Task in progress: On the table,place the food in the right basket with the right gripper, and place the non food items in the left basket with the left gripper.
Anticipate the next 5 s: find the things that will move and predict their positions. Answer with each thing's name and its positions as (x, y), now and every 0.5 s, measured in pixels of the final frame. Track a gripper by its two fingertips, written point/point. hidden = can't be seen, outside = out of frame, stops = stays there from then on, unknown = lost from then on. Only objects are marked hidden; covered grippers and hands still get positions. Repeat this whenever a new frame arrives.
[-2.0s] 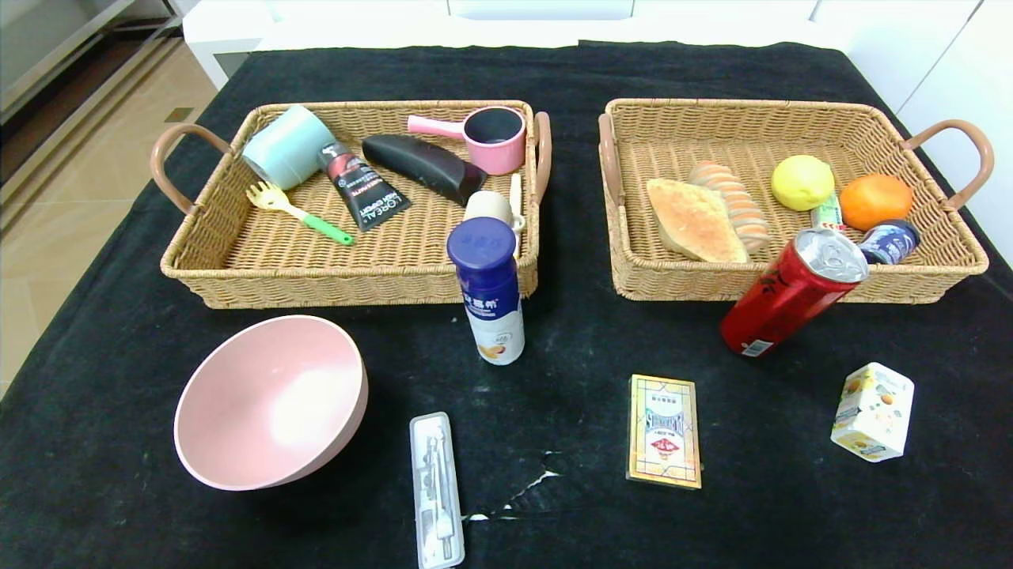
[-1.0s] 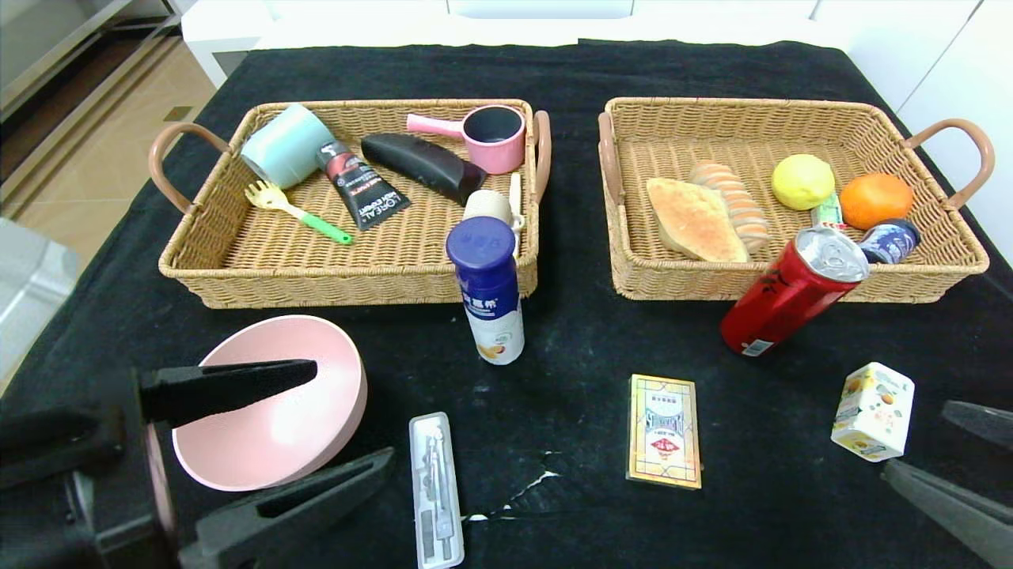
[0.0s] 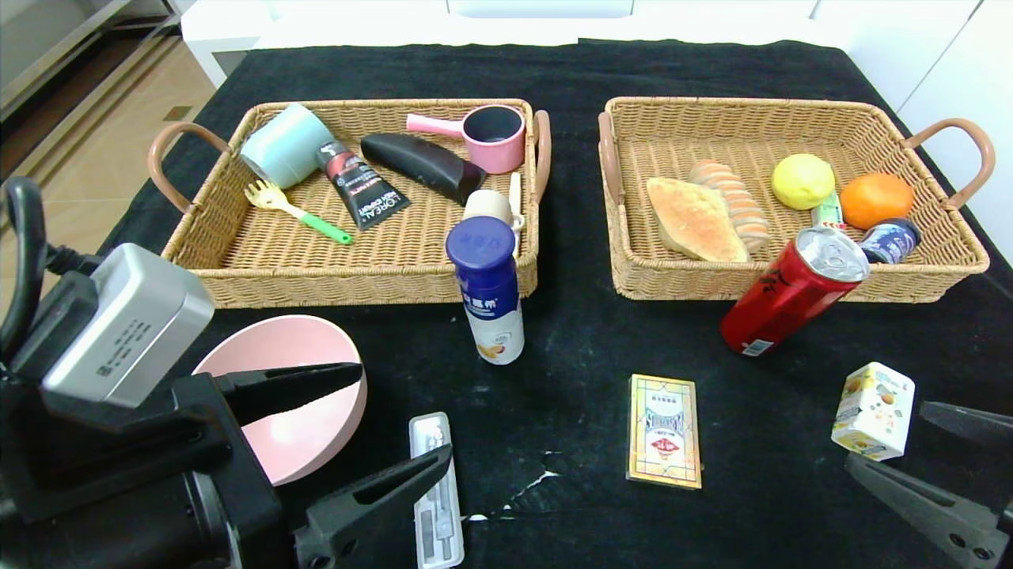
red drink can: (791, 292) (791, 292) (791, 292) (791, 292) (791, 292) (792, 292) (799, 291) (799, 291) (837, 294) (879, 275) (910, 185)
left gripper: (362, 370)/(453, 450) (360, 370)/(448, 450) (352, 366)/(441, 450) (346, 362)/(435, 450) (340, 359)/(429, 449) (335, 357)/(424, 446) (331, 356)/(421, 444) stops
right gripper: (845, 460)/(921, 409) (792, 352)/(889, 326) (769, 306)/(870, 296) (756, 294)/(854, 285) (744, 286)/(839, 277) (742, 281)/(832, 275) (757, 283)/(826, 275) (757, 283)/(826, 275) (789, 285)/(860, 277) (829, 265)/(899, 256) (865, 170)/(927, 164)

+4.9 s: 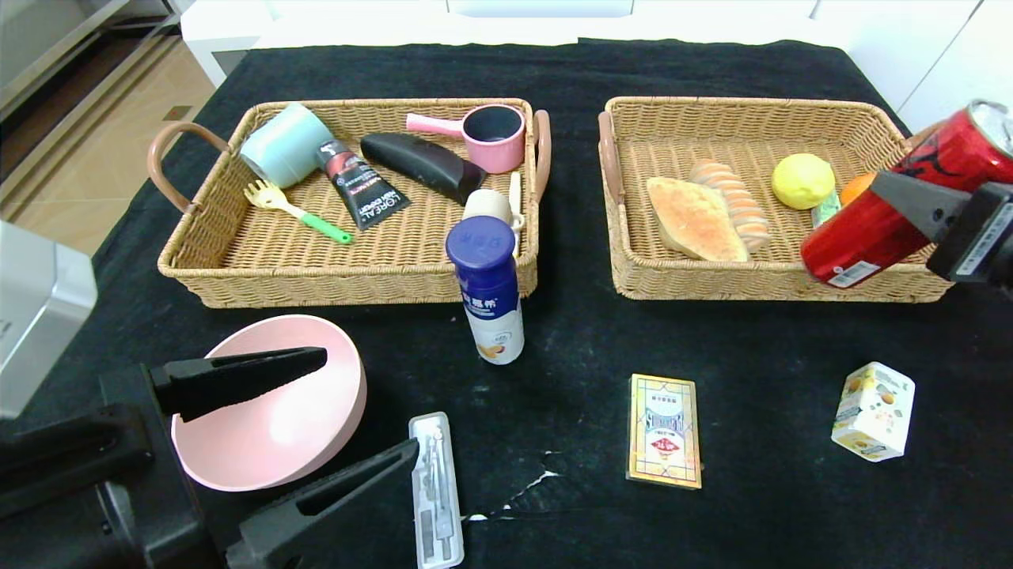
red drink can: (918, 196) (888, 153) (863, 164) (838, 177) (828, 213) (826, 237) (787, 235) stops
left gripper: (328, 356)/(418, 444) (325, 354)/(416, 444) (324, 354)/(415, 446) (324, 354)/(415, 447) (327, 358)/(417, 454) (329, 363)/(419, 460) (331, 365)/(421, 463) (334, 370)/(424, 467) stops
right gripper: (872, 182)/(934, 174) (845, 137)/(907, 137) (822, 150)/(884, 149) (800, 166)/(862, 163) (790, 165)/(868, 159) (788, 173)/(871, 167) (831, 213)/(909, 208) (871, 322)/(944, 313) (868, 367)/(939, 359) (837, 389)/(910, 380) (834, 403)/(897, 392)

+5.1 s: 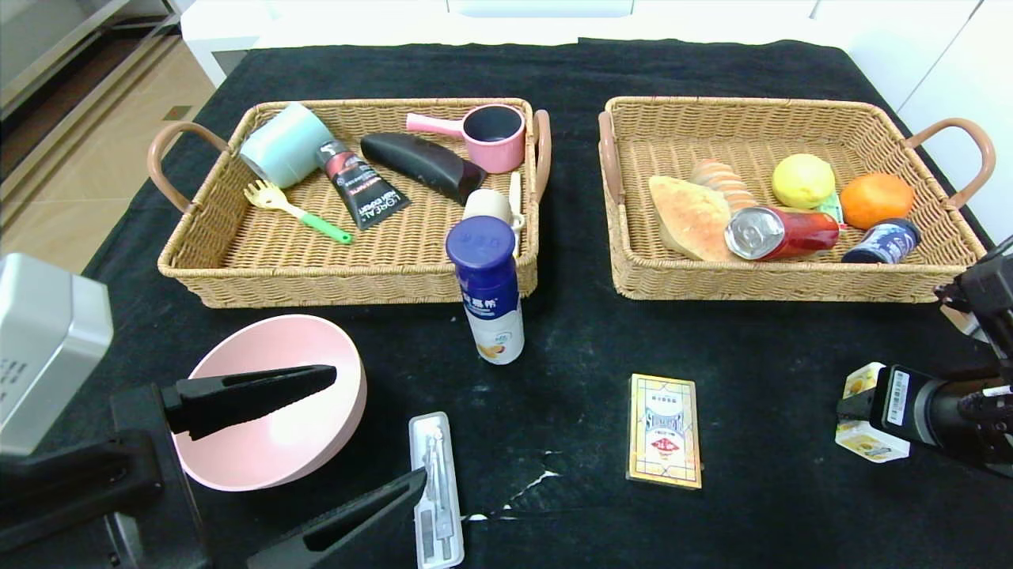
small white and yellow carton: (875, 413) (877, 413) (878, 414) (900, 359) (921, 303) (934, 247) (912, 187) (898, 185) (882, 198) (862, 215) (861, 217)
left gripper: (337, 373)/(427, 474) (337, 374)/(427, 475) (337, 375)/(427, 476) (330, 371)/(419, 473) (322, 368)/(412, 471) (316, 365)/(404, 469) stops
right gripper: (836, 406)/(896, 395) (835, 408)/(896, 398) (834, 409)/(896, 400) (854, 357)/(916, 347) (874, 304)/(937, 295) (886, 251)/(948, 241) (867, 191)/(926, 185) (857, 188)/(916, 181) (845, 193)/(910, 184) (830, 196)/(906, 186) (790, 300)/(857, 263)

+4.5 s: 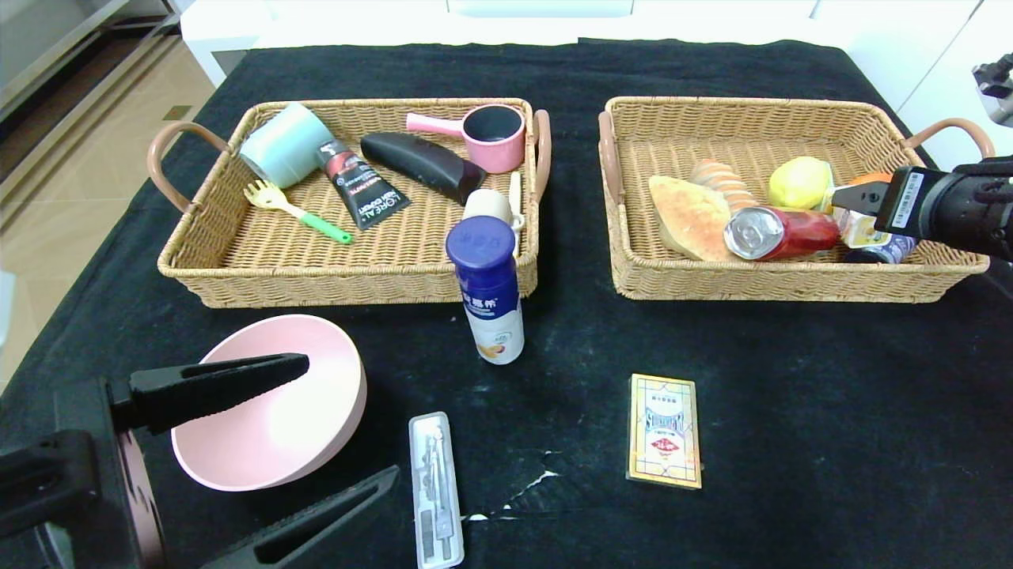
pink bowl: (271, 401) (271, 401) (271, 401) (271, 401) (271, 401) (271, 401) (271, 401) (271, 401) (269, 399) (261, 391) (256, 386)
left gripper: (310, 362)/(400, 471) (313, 365)/(403, 473) (316, 368)/(406, 475) (303, 368)/(398, 466) (287, 368)/(388, 455) (273, 369)/(378, 444) (280, 380)/(381, 445) (287, 390)/(383, 446) (296, 401)/(378, 444) (306, 413)/(353, 433) (309, 416)/(341, 425)
right gripper: (829, 196)/(905, 187) (787, 308)/(853, 269) (745, 420)/(802, 351) (738, 445)/(789, 363) (737, 458)/(782, 364) (736, 470)/(776, 365) (740, 474)/(780, 367) (743, 479)/(784, 369) (745, 482)/(786, 370) (743, 482)/(784, 371) (740, 485)/(779, 375)

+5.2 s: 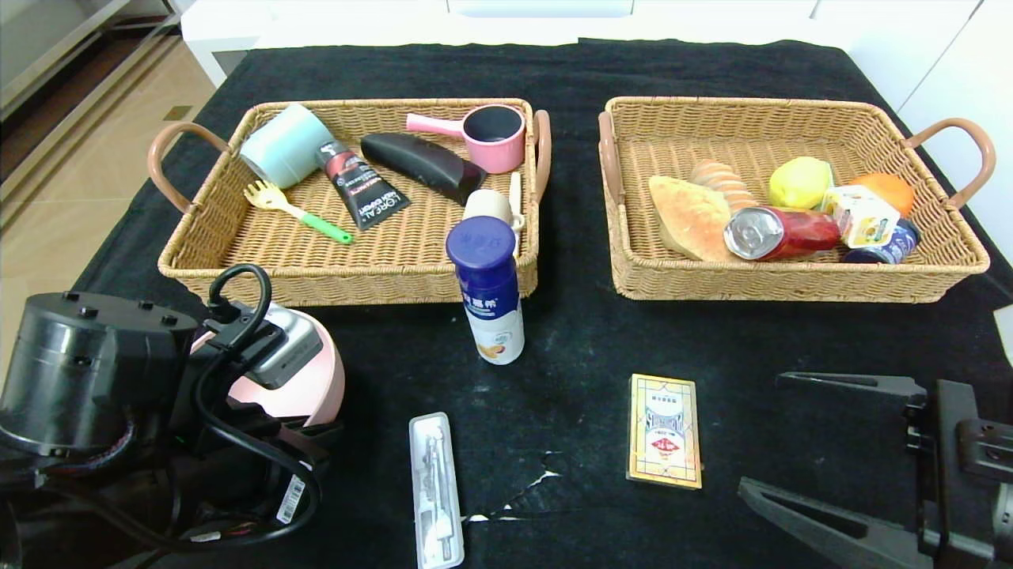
pink bowl: (258, 387) (255, 389) (208, 328) (164, 261) (207, 176) (245, 153) (282, 153) (316, 171) (356, 191) (336, 196) (341, 195)
left gripper: (310, 419)/(342, 428) (306, 420)/(340, 428) (272, 353)/(298, 360) (240, 278)/(258, 286) (284, 181)/(303, 188) (311, 151)/(329, 159) (333, 146)/(349, 155) (341, 151)/(381, 171) (337, 152)/(403, 189) (337, 207)/(383, 247) (312, 305)/(357, 355)
right gripper: (738, 487)/(776, 376) (736, 488)/(776, 378) (745, 484)/(785, 371) (754, 479)/(795, 363) (760, 476)/(800, 361) (773, 470)/(811, 355) (789, 463)/(824, 347) (800, 458)/(835, 341) stops

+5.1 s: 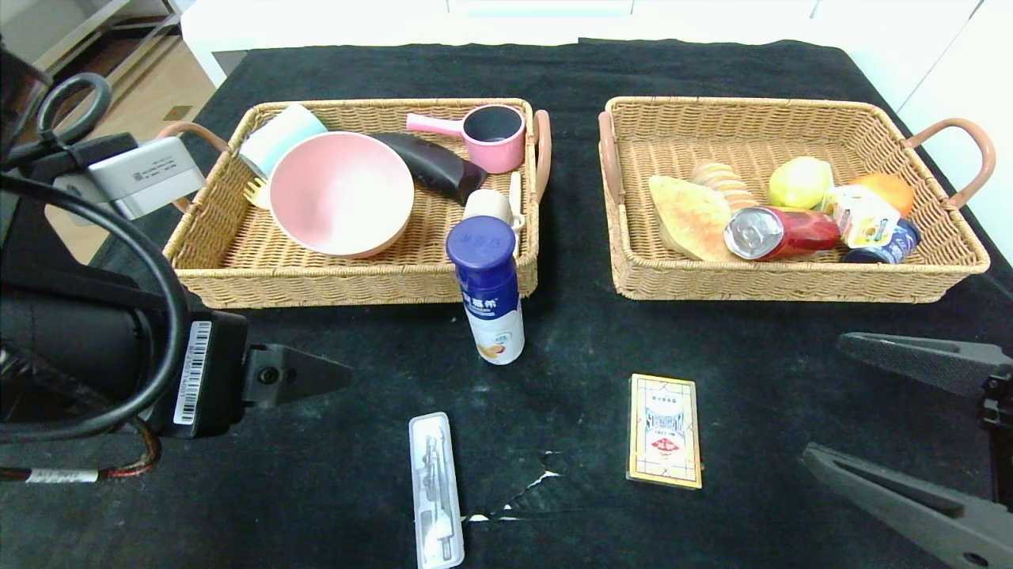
clear plastic compass case: (437, 490) (437, 490) (437, 490) (437, 490) (437, 490) (437, 490) (435, 491) (431, 496) (426, 498) (419, 495) (389, 464)
left gripper: (309, 321)/(353, 375) (373, 391)/(411, 450) (390, 425)/(446, 460) (404, 458)/(479, 468) (408, 482)/(480, 485) (410, 479)/(482, 478) (412, 480)/(468, 479) (411, 485)/(455, 484) (406, 486)/(449, 484) (399, 483)/(443, 482) (370, 448)/(418, 448)
right gripper: (801, 454)/(837, 340) (798, 457)/(834, 343) (799, 458)/(834, 344) (799, 460)/(834, 345) (798, 463)/(833, 346) (798, 465)/(831, 347) (797, 469)/(831, 349) (796, 471)/(831, 350) (795, 473)/(830, 352) stops

